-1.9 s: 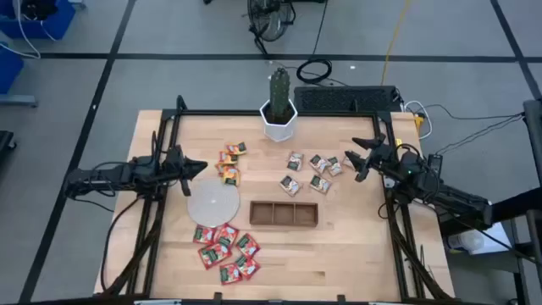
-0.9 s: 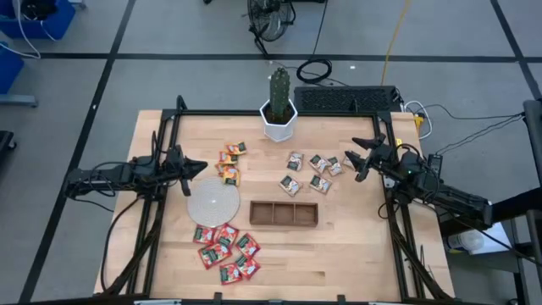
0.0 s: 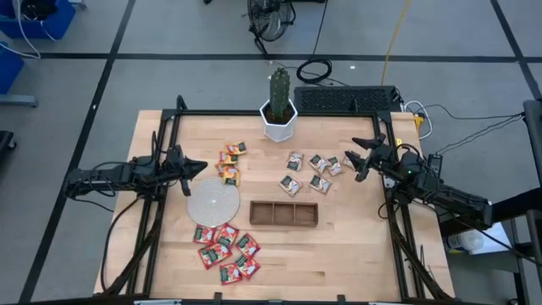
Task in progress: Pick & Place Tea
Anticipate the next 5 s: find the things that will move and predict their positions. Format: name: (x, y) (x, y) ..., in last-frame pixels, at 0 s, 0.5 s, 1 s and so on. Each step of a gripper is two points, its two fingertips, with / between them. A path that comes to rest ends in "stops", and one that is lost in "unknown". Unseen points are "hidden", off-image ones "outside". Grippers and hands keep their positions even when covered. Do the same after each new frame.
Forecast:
robot's right gripper: (345, 151)/(352, 140) (345, 151)/(352, 140) (345, 151)/(352, 140) (345, 151)/(352, 140) (345, 151)/(352, 140) (350, 142)/(359, 131) (351, 143)/(354, 137) (345, 149)/(349, 145) (340, 155)/(345, 149) (343, 161)/(350, 153) (347, 171)/(355, 162)

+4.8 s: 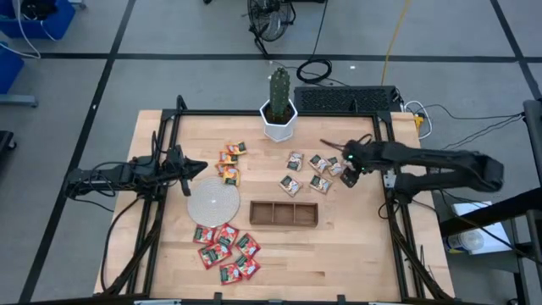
grey tea bag: hidden hidden (351, 160) (351, 160) (340, 165) (323, 172) (313, 177) hidden hidden hidden hidden
robot's right gripper: (345, 170)/(354, 161) (345, 166)/(355, 159) (345, 162)/(357, 162) (347, 169)/(359, 169) (347, 168)/(348, 168) (329, 157)/(331, 157) (300, 185)/(301, 184) (299, 208)/(300, 207) (303, 206)/(306, 204) stops

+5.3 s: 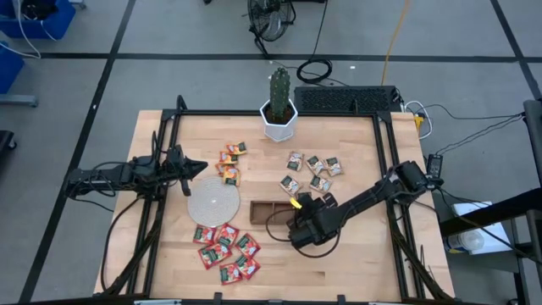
robot's right gripper: (300, 205)/(309, 199) (296, 209)/(304, 203) (295, 198)/(303, 190) (298, 204)/(299, 195) (299, 209)/(299, 200) (298, 212)/(298, 206) (298, 211)/(298, 209) (299, 207)/(299, 207) (301, 204)/(301, 204) (301, 202)/(301, 202) (299, 196)/(299, 196)

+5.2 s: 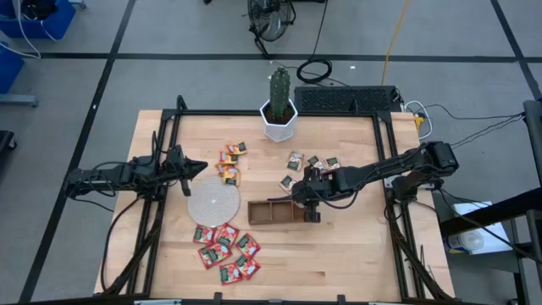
robot's right gripper: (299, 197)/(299, 196) (296, 196)/(296, 190) (301, 165)/(304, 158) (301, 143)/(306, 135) (296, 157)/(299, 151) (295, 162)/(298, 156) (291, 167)/(292, 159) (291, 163)/(290, 153) (293, 166)/(292, 156) (293, 160)/(293, 160) (292, 161)/(292, 154)

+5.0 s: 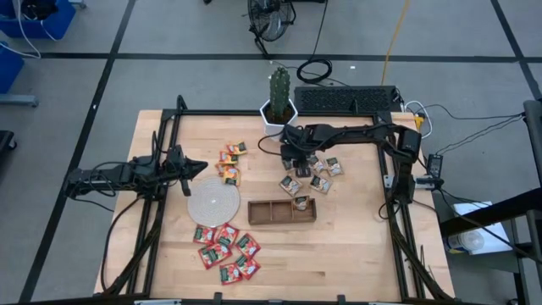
grey tea bag: (290, 164) hidden hidden hidden (299, 192) (299, 210) (295, 211) (295, 210) (296, 209) stops
robot's right gripper: (292, 161)/(292, 154) (293, 167)/(293, 154) (296, 162)/(296, 159) (296, 163)/(297, 161) (298, 188)/(299, 187) (296, 203)/(298, 202) (292, 207)/(292, 205) (294, 207)/(296, 205) (291, 211)/(298, 204) (292, 205)/(298, 197) (294, 211)/(293, 200)

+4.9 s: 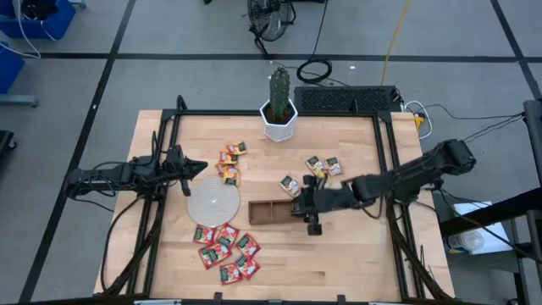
robot's right gripper: (290, 213)/(290, 202) (296, 212)/(291, 203) (299, 210)/(293, 202) (297, 211)/(291, 204) (294, 209)/(293, 208) (289, 205)/(289, 204) (289, 202)/(289, 202) (295, 194)/(295, 194) (297, 198)/(297, 198) (296, 200)/(296, 198) (297, 209)/(297, 207)

